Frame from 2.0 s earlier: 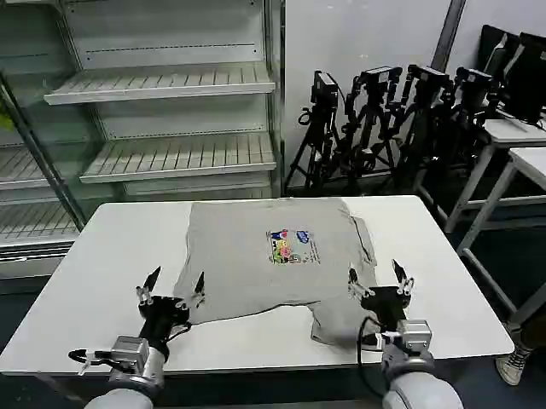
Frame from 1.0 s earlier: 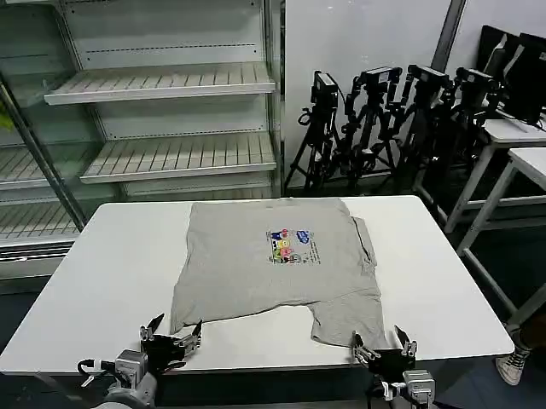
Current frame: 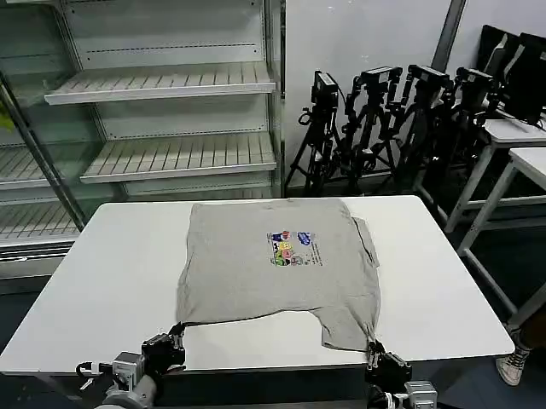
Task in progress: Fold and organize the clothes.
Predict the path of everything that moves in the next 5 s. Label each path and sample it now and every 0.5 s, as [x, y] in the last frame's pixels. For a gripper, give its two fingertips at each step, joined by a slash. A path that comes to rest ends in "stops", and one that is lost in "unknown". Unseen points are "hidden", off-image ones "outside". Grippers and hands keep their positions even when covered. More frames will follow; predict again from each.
gray printed shirt: [282, 265] [282, 273] [282, 268] [282, 262] [281, 258] [280, 257] [280, 256] [280, 257] [280, 257] [282, 267] [283, 296]
robot's left gripper: [184, 318]/[185, 318] [172, 322]/[173, 322] [165, 314]/[166, 314] [178, 290]/[179, 290] [184, 271]/[185, 271] [171, 264]/[200, 272] [170, 272]/[200, 279] [193, 287]/[195, 287] [198, 292]/[199, 293] [194, 303]/[196, 303] [169, 334]/[202, 339]
robot's right gripper: [371, 333]/[371, 333] [385, 333]/[385, 333] [394, 307]/[394, 307] [387, 268]/[387, 268] [375, 252]/[375, 252] [350, 257]/[378, 252] [353, 261]/[382, 257] [366, 277]/[367, 277] [364, 286]/[364, 286] [371, 295]/[371, 295] [368, 322]/[401, 318]

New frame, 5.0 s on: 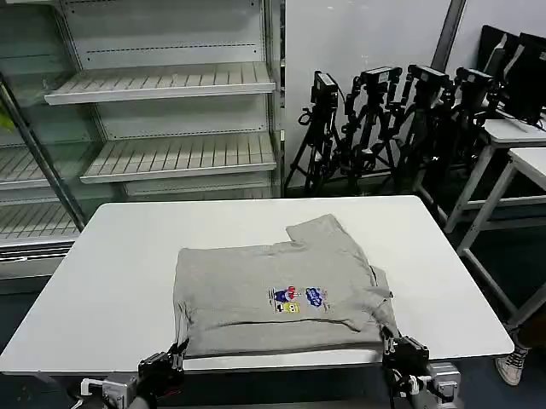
robot's left gripper: [169, 334]/[202, 339] [156, 324]/[191, 329] [162, 272]/[193, 276] [177, 244]/[205, 247] [175, 247]/[201, 249] [186, 253]/[187, 254] [190, 259]/[191, 259] [189, 247]/[189, 247] [185, 232]/[186, 232] [184, 247]/[184, 247] [191, 278]/[192, 278]
robot's right gripper: [368, 322]/[401, 318] [378, 302]/[414, 298] [367, 252]/[398, 250] [348, 224]/[375, 223] [333, 218]/[357, 216] [331, 225]/[331, 225] [324, 233]/[324, 233] [326, 217]/[326, 217] [337, 200]/[337, 200] [349, 219]/[349, 219] [359, 260]/[359, 260]

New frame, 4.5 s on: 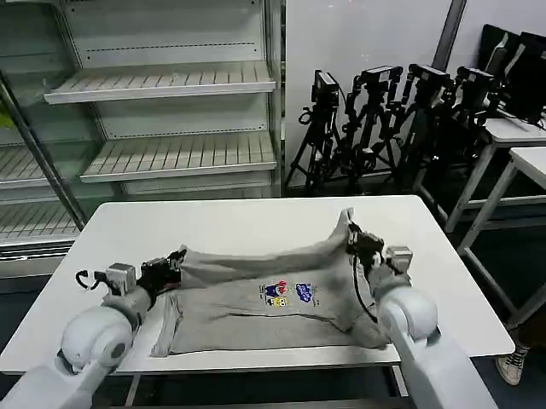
gray printed shirt: [276, 296] [276, 301] [276, 307] [276, 309] [276, 309] [276, 309] [264, 310] [255, 309] stops
robot's left gripper: [184, 247]/[184, 247] [191, 278]/[192, 278] [175, 283]/[204, 288] [166, 286]/[197, 287] [183, 302]/[185, 302] [186, 302]/[187, 302] [177, 297]/[179, 297] [116, 286]/[117, 285] [162, 270]/[163, 269] [249, 271]/[249, 271] [267, 283]/[287, 269]
robot's right gripper: [349, 219]/[349, 219] [359, 260]/[359, 260] [345, 281]/[375, 280] [361, 278]/[393, 278] [367, 288]/[401, 289] [364, 293]/[398, 295] [365, 292]/[399, 294] [360, 291]/[394, 293] [361, 296]/[395, 298] stops

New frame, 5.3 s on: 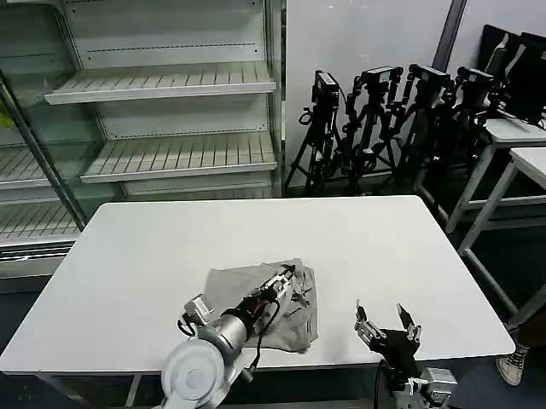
gray printed shirt: [258, 307] [258, 307] [258, 307] [258, 307] [258, 307] [259, 307] [244, 305] [171, 294] [149, 282] [218, 273] [273, 275]
robot's left gripper: [272, 276]/[292, 263] [230, 277]/[251, 265] [194, 289]/[216, 279] [198, 299]/[219, 288] [217, 294]/[230, 285] [226, 291]/[226, 290] [218, 285]/[219, 284] [148, 276]/[149, 275] [120, 240]/[121, 239] [245, 247]/[246, 247] [300, 248]/[326, 245]
robot's right gripper: [361, 298]/[395, 300] [354, 298]/[388, 301] [352, 300]/[385, 302] [355, 300]/[388, 301] [356, 302]/[389, 304] [355, 304]/[389, 306] [357, 302]/[391, 305] [350, 298]/[384, 300] [348, 294]/[382, 296] [360, 295]/[395, 298] [366, 294]/[401, 297]

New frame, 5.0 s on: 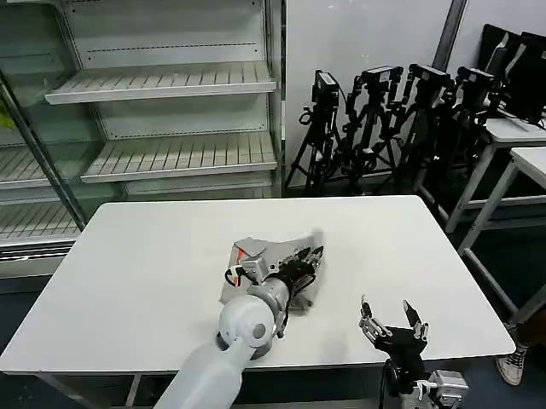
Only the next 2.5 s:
robot's left gripper: [300, 248]/[326, 245] [283, 221]/[312, 220] [197, 239]/[230, 240] [169, 259]/[206, 262] [161, 266]/[200, 268] [160, 267]/[199, 269]
robot's right gripper: [366, 294]/[401, 297] [367, 286]/[403, 288] [359, 278]/[396, 278] [360, 274]/[398, 273] [362, 272]/[399, 272] [364, 271]/[403, 270]

